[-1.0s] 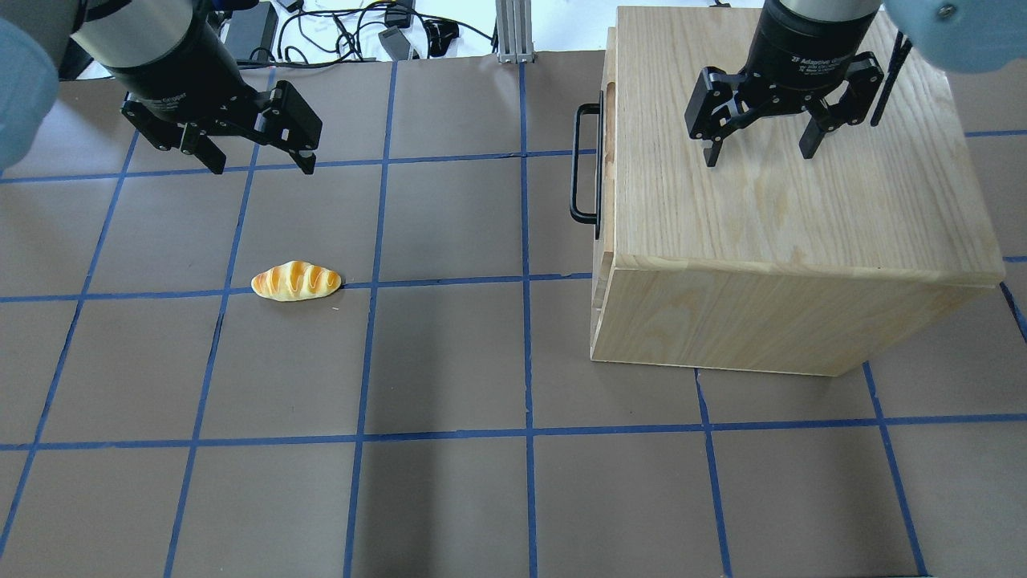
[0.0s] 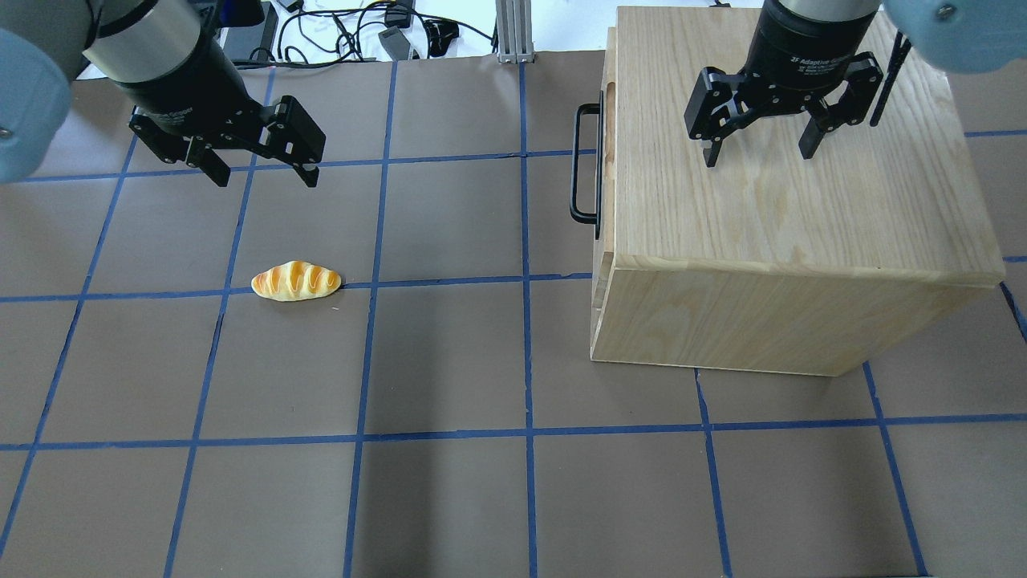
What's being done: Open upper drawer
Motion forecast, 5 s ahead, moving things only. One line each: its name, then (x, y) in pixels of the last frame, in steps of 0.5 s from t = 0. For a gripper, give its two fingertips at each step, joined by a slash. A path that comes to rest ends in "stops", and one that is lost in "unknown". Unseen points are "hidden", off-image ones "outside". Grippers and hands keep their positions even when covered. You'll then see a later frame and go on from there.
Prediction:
wooden upper drawer with black handle: (706, 164) (706, 164) (706, 164) (706, 164) (706, 164) (706, 164) (708, 164) (706, 164) (691, 164) (677, 164) (638, 164)
robot's left gripper: (231, 182)/(313, 182) (225, 183)/(307, 184) (239, 171)/(320, 169) (358, 170)/(427, 144) (476, 171)/(538, 134) (528, 196)/(589, 162) (533, 199)/(594, 167) (531, 193)/(591, 164) (509, 185)/(570, 161) (489, 181)/(549, 160) (459, 175)/(518, 156)

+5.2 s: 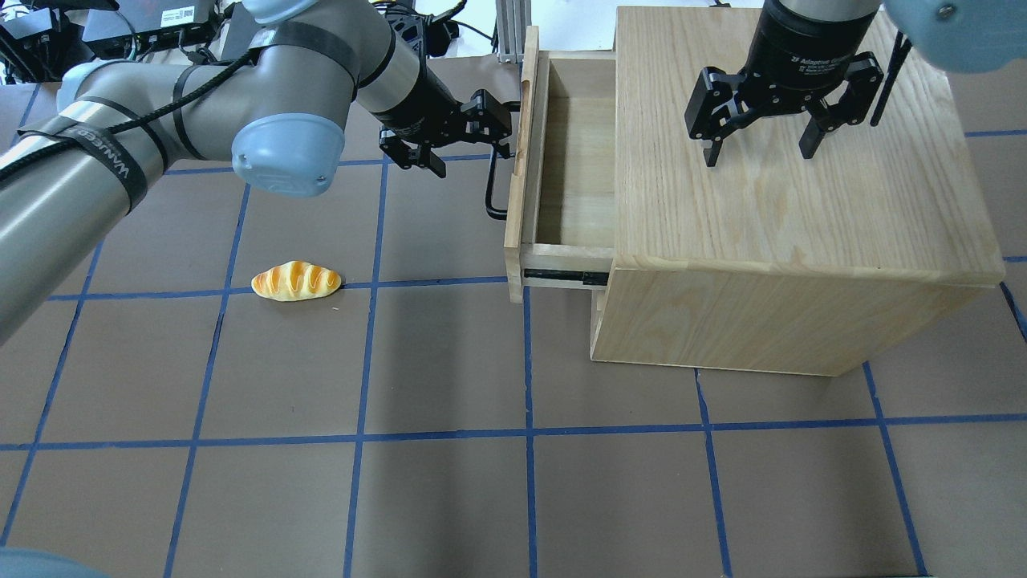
wooden upper drawer with black handle: (626, 164) (605, 164) (593, 164) (557, 164) (543, 164) stops
robot's left gripper: (447, 171)/(506, 153) (423, 165)/(481, 149) (410, 167)/(468, 153) (386, 164)/(443, 149) (370, 164)/(427, 147) (353, 167)/(414, 148) (257, 179)/(333, 174) (213, 177)/(299, 177) stops

